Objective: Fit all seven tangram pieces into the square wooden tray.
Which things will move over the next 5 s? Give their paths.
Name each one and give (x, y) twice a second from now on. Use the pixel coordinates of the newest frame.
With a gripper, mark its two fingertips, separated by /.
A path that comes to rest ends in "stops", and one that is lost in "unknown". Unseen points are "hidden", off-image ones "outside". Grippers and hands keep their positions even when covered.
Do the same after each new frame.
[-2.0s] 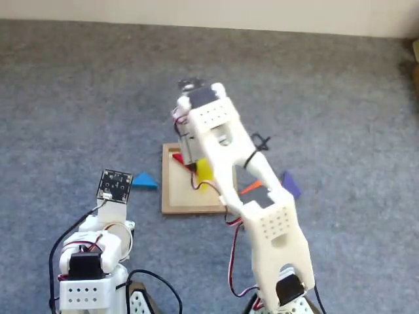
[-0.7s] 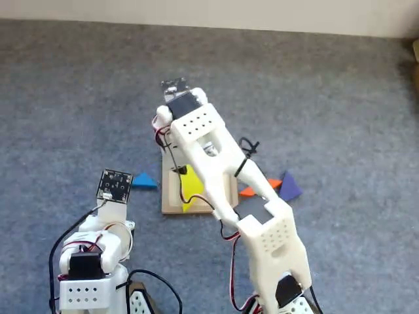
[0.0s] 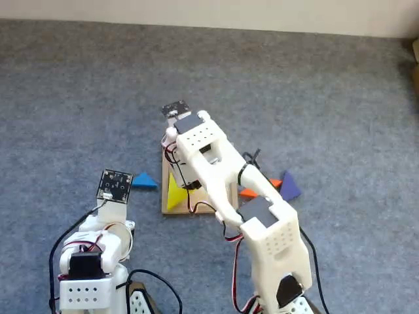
yellow triangle: (177, 187) (179, 184) (179, 183) (179, 181) (179, 181) (179, 181) (179, 179) (180, 176) stops
right gripper: (197, 187)/(207, 183) (194, 182)/(204, 178) (197, 172)/(207, 169) (200, 166)/(210, 163) (199, 163)/(209, 161) (187, 176)/(197, 173) (187, 181)/(197, 177) (197, 174)/(208, 171) (229, 168)/(241, 167) (245, 178)/(262, 177) (262, 176)/(283, 178)

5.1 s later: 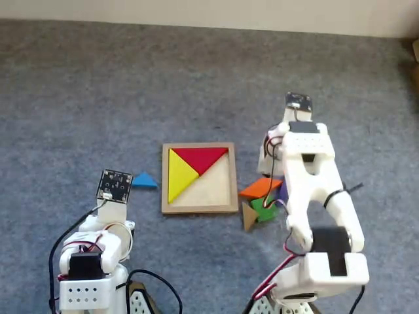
orange parallelogram: (261, 188) (261, 188) (261, 188) (261, 188) (259, 185) (258, 173) (247, 164) (227, 167) (225, 165) (221, 170) (221, 170)
right gripper: (266, 175)/(288, 178) (262, 174)/(284, 180) (248, 175)/(271, 183) (247, 181)/(269, 190) (249, 180)/(267, 188) (249, 170)/(268, 174) (237, 164)/(255, 164) (218, 167)/(236, 164) (215, 164)/(234, 162) (213, 164)/(234, 162) (213, 168)/(232, 165)

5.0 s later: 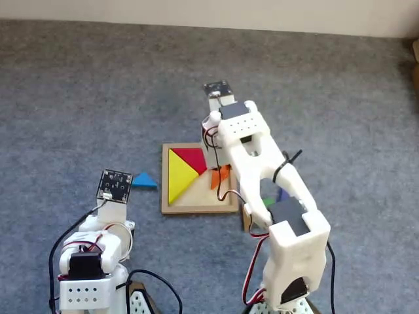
green square: (264, 210) (264, 210) (264, 210) (264, 210) (265, 210) (265, 210) (265, 209) (269, 207) (274, 205) hidden hidden
right gripper: (213, 168)/(232, 165) (213, 169)/(233, 167) (227, 166)/(245, 163) (233, 162)/(253, 160) (248, 188)/(271, 188) (253, 208)/(276, 208) (253, 211)/(277, 210) (258, 209)/(281, 209) (262, 207)/(285, 207) (241, 198)/(264, 195) (214, 186)/(235, 180)

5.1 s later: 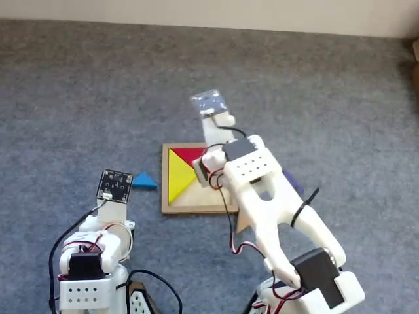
right gripper: (208, 184)/(230, 177) (204, 198)/(223, 186) (197, 205)/(215, 190) (197, 205)/(214, 191) (196, 206)/(214, 191) (195, 206)/(213, 190) (193, 203)/(213, 188) (200, 197)/(222, 183) (244, 177)/(270, 173) (254, 192)/(279, 191) (241, 199)/(265, 198)

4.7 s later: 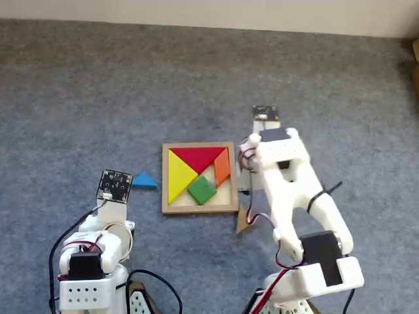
right gripper: (246, 193)/(270, 192) (238, 204)/(262, 202) (231, 212)/(255, 209) (232, 218)/(256, 215) (234, 223)/(257, 220) (237, 224)/(256, 221) (241, 225)/(255, 222) (240, 215)/(255, 212) (240, 210)/(254, 208) stops

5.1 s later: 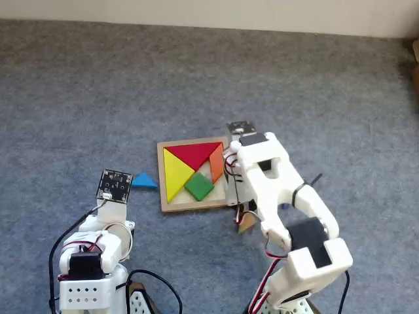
small brown triangle: (246, 220) (246, 220) (247, 224) (245, 228) (243, 231) stops
right gripper: (238, 209)/(255, 207) (236, 209)/(257, 208) (234, 220)/(257, 222) (237, 222)/(256, 223) (239, 218)/(255, 219) (238, 210)/(256, 213) (238, 209)/(255, 216) (235, 213)/(254, 222) (230, 216)/(250, 226) (228, 223)/(249, 231) (227, 227)/(249, 235)

